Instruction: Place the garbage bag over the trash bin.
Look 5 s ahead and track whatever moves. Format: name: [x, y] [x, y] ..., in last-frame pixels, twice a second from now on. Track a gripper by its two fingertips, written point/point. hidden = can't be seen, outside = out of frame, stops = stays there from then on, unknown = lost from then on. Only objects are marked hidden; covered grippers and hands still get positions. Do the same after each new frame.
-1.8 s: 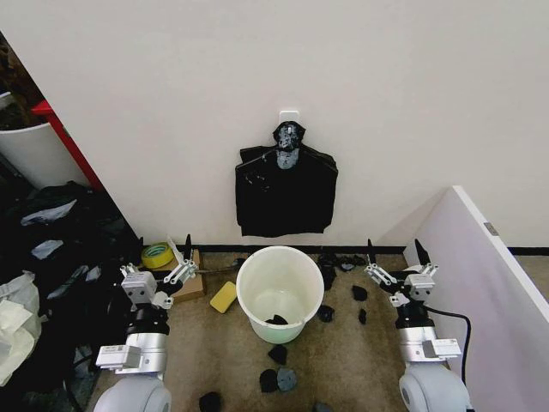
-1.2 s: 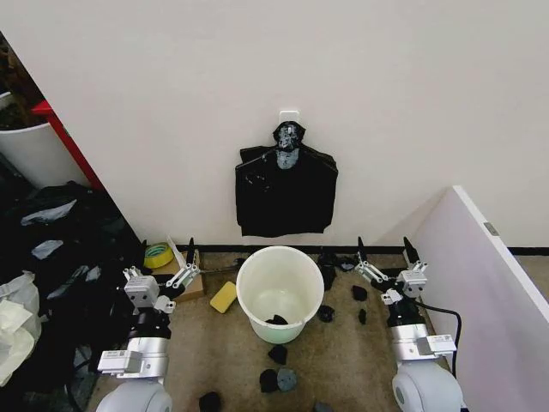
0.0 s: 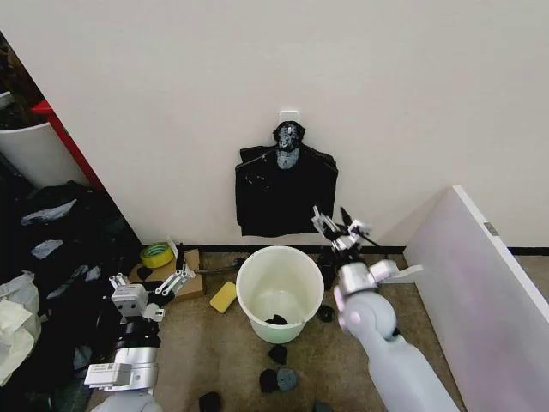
robot's right gripper: [340, 208]/[317, 200] [309, 183]/[291, 175] [292, 165]/[276, 162] [291, 158]/[281, 156] [290, 161]/[290, 161] [285, 205]/[285, 205] [277, 252]/[277, 252] [274, 275]/[274, 275] [279, 286]/[279, 286] [299, 259]/[293, 263] [347, 243]/[322, 256]

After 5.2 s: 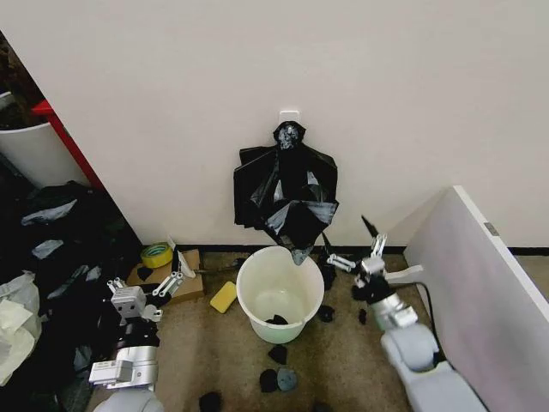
black garbage bag: [287, 196] [287, 196] [287, 196] [287, 194] [289, 195] [290, 194] [289, 193] [292, 191] [293, 191] [279, 197] [269, 221]
robot's left gripper: [130, 254]/[175, 250] [126, 254]/[171, 250] [127, 255]/[172, 250] [127, 255]/[172, 250] [136, 238]/[180, 236] [195, 208]/[227, 235] [234, 188]/[254, 218] [253, 196]/[264, 218] [254, 207]/[257, 212] [231, 207]/[231, 207] [213, 235]/[213, 235]
robot's right gripper: [359, 221]/[326, 236] [342, 203]/[316, 231] [333, 204]/[318, 223] [324, 215]/[321, 218] [326, 209]/[326, 209] [322, 209]/[322, 209] [314, 208]/[314, 208] [315, 207]/[315, 207] [317, 207]/[317, 207] [325, 228]/[325, 228] [318, 263]/[318, 263]

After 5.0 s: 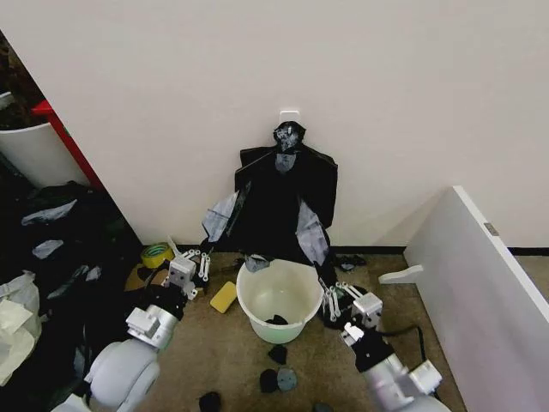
black garbage bag: [269, 221] [276, 228] [281, 234] [277, 261] [279, 272] [281, 288] [278, 301] [277, 307] stops
robot's left gripper: [213, 235]/[213, 235] [219, 217]/[219, 217] [228, 212]/[228, 212] [235, 236]/[235, 236] [243, 251]/[243, 251] [253, 291]/[254, 291] [235, 317]/[235, 317] [235, 332]/[235, 332] [231, 334]/[231, 334] [231, 332]/[231, 332] [220, 330]/[229, 332]
robot's right gripper: [318, 263]/[318, 263] [335, 235]/[335, 235] [337, 227]/[337, 227] [324, 255]/[324, 255] [327, 258]/[327, 258] [318, 299]/[318, 299] [331, 325]/[330, 325] [332, 336]/[332, 336] [335, 327]/[335, 327] [335, 322]/[335, 322] [342, 327]/[335, 329]

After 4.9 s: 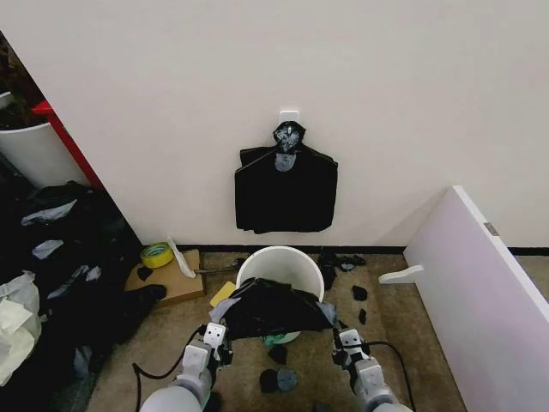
robot's left gripper: [225, 330]/[230, 331] [198, 334]/[223, 342] [184, 336]/[221, 345] [200, 306]/[232, 313] [222, 307]/[250, 328] [214, 302]/[237, 325] [214, 299]/[235, 326] [208, 297]/[221, 331] [192, 268]/[208, 300] [161, 242]/[193, 253] [150, 241]/[185, 249]
robot's right gripper: [337, 324]/[334, 325] [353, 338]/[330, 344] [354, 323]/[317, 332] [320, 310]/[287, 329] [304, 310]/[273, 331] [294, 315]/[263, 336] [291, 314]/[262, 334] [291, 315]/[261, 335] [297, 292]/[264, 317] [310, 232]/[285, 247] [308, 227]/[291, 246]

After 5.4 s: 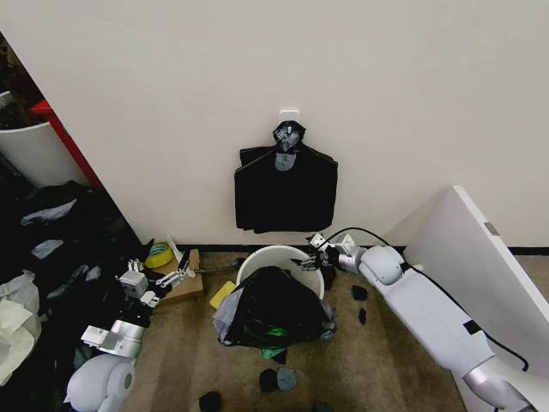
black garbage bag: [274, 311] [271, 308] [269, 305] [268, 302] [267, 299] [266, 295] [266, 294] [267, 294] stops
white trash bin: [280, 293] [285, 292] [291, 291] [293, 293] [294, 295] stops
robot's left gripper: [152, 242]/[186, 249] [148, 242]/[182, 248] [145, 242]/[179, 247] [147, 239]/[182, 245] [145, 239]/[180, 245] [145, 240]/[180, 245] [146, 242]/[181, 248] [150, 246]/[186, 251] [204, 269]/[236, 277] [217, 279]/[248, 281] [234, 280]/[263, 280]
robot's right gripper: [307, 240]/[294, 259] [301, 250]/[295, 258] [314, 270]/[313, 270] [324, 287]/[323, 287] [333, 303]/[333, 303] [338, 297]/[331, 291] [313, 266]/[286, 269] [300, 271]/[278, 276] [300, 273]/[296, 274] [309, 277]/[308, 277] [299, 278]/[299, 278]

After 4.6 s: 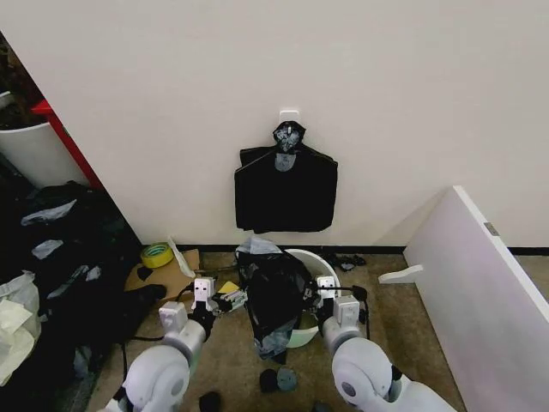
white trash bin: [296, 297] [296, 297] [296, 297] [296, 297] [297, 298] [282, 305] [269, 314] [265, 309] [261, 304] stops
robot's left gripper: [218, 279]/[248, 280] [240, 280]/[270, 280] [245, 281]/[273, 282] [253, 288]/[275, 288] [259, 288]/[265, 288] [245, 283]/[245, 283] [234, 282]/[235, 283] [229, 274]/[230, 274] [230, 270]/[231, 270] [230, 273]/[231, 274] [234, 273]/[234, 273]
robot's right gripper: [307, 279]/[307, 279] [299, 278]/[299, 278] [300, 273]/[300, 273] [298, 273]/[298, 273] [300, 271]/[300, 271] [318, 256]/[318, 256] [325, 261]/[324, 261] [315, 246]/[298, 259] [306, 248]/[284, 275] [284, 261]/[276, 274] [276, 271]/[276, 271]

